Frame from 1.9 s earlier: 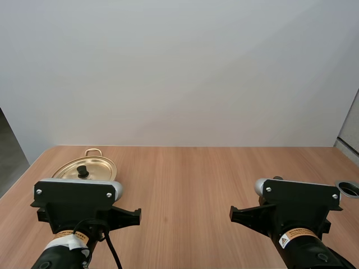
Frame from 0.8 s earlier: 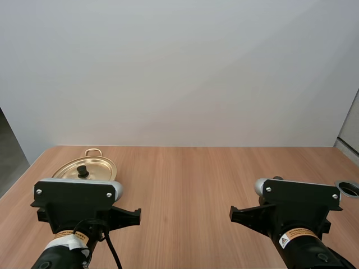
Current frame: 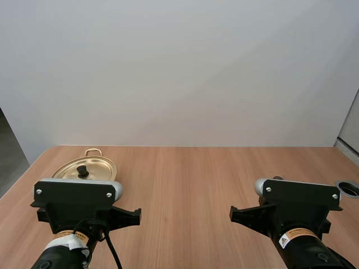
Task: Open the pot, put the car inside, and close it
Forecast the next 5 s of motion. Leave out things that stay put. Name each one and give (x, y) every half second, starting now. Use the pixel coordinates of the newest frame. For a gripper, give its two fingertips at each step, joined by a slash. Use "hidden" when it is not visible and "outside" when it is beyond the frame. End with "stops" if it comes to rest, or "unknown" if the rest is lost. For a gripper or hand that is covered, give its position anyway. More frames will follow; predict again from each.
robot's left gripper: (108, 190)/(108, 190) (108, 190)/(108, 190) (106, 183)/(106, 183) (100, 179)/(100, 179) (79, 109)/(79, 109) (61, 85)/(61, 85) (43, 92)/(43, 92) (42, 107)/(65, 117) (66, 141)/(97, 147) (67, 162)/(97, 167) (72, 168)/(99, 174)
robot's right gripper: (265, 199)/(265, 199) (265, 197)/(265, 197) (271, 177)/(271, 177) (270, 169)/(270, 169) (287, 124)/(287, 124) (295, 109)/(295, 109) (292, 113)/(292, 113) (298, 128)/(317, 121) (277, 135)/(308, 130) stops

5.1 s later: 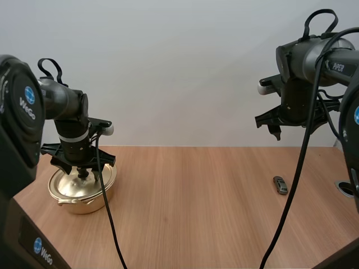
gold pot lid with black knob: (82, 178) (84, 177) (80, 164) (71, 134) (70, 128) (70, 126) (70, 126) (70, 129) (52, 105) (21, 83) (1, 93)
small dark gray toy car: (280, 186) (280, 186) (280, 186) (280, 186) (280, 186) (280, 186) (280, 186) (281, 186) (269, 171) (206, 133) (157, 138)
robot's left gripper: (73, 170)/(100, 176) (82, 173)/(93, 175) (78, 156)/(89, 158) (65, 117)/(77, 120) (66, 117)/(79, 120) (67, 116)/(79, 119) (67, 116)/(80, 119) (67, 119)/(79, 122) (48, 96)/(63, 100) (3, 73)/(26, 79) outside
robot's right gripper: (279, 136)/(310, 130) (279, 136)/(310, 129) (278, 134)/(308, 128) (275, 172)/(304, 171) (281, 176)/(310, 178) (277, 182)/(304, 184) (274, 188)/(300, 190) (279, 189)/(291, 189) (266, 173)/(278, 175) (202, 136)/(211, 136) (148, 140)/(157, 137)

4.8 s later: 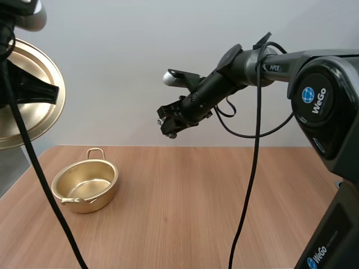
gold pot lid with black knob: (2, 93) (0, 93) (0, 93) (0, 93) (0, 94) (0, 94) (1, 96) (9, 106) (16, 117) (57, 146) (77, 161)
small dark gray toy car: (167, 128) (141, 152) (111, 168) (91, 170) (89, 177) (90, 183) (93, 184) (95, 182) stops
robot's left gripper: outside/(4, 86) outside outside outside outside outside outside outside outside/(12, 105) (56, 145)/(70, 147) (75, 151)/(87, 153)
robot's right gripper: (163, 131)/(173, 131) (132, 156)/(142, 151) (107, 174)/(116, 166) (87, 175)/(95, 166) (81, 180)/(89, 172) (84, 186)/(91, 178) (83, 189)/(99, 172) (79, 161)/(88, 152) (130, 120)/(130, 120) (208, 85)/(208, 85) (238, 31)/(238, 31)

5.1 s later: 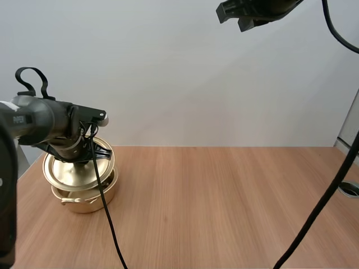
gold pot lid with black knob: (79, 163) (78, 171) (82, 177) stops
robot's left gripper: (76, 155)/(87, 157) (76, 162)/(87, 164) (81, 173)/(92, 175) (82, 176)/(93, 178) (72, 160)/(97, 169) (74, 131)/(81, 134) (65, 89)/(65, 89) (91, 93)/(91, 93) (93, 144)/(93, 144) (100, 188)/(100, 188) (102, 195)/(102, 195)
robot's right gripper: (241, 24)/(241, 24) (243, 17)/(243, 17) (241, 15)/(241, 15) (243, 9)/(243, 9) (243, 9)/(243, 9) (244, 9)/(244, 9) (268, 59)/(268, 59) (255, 103)/(255, 103) (245, 147)/(245, 147) (250, 176)/(250, 176) (262, 193)/(262, 193)

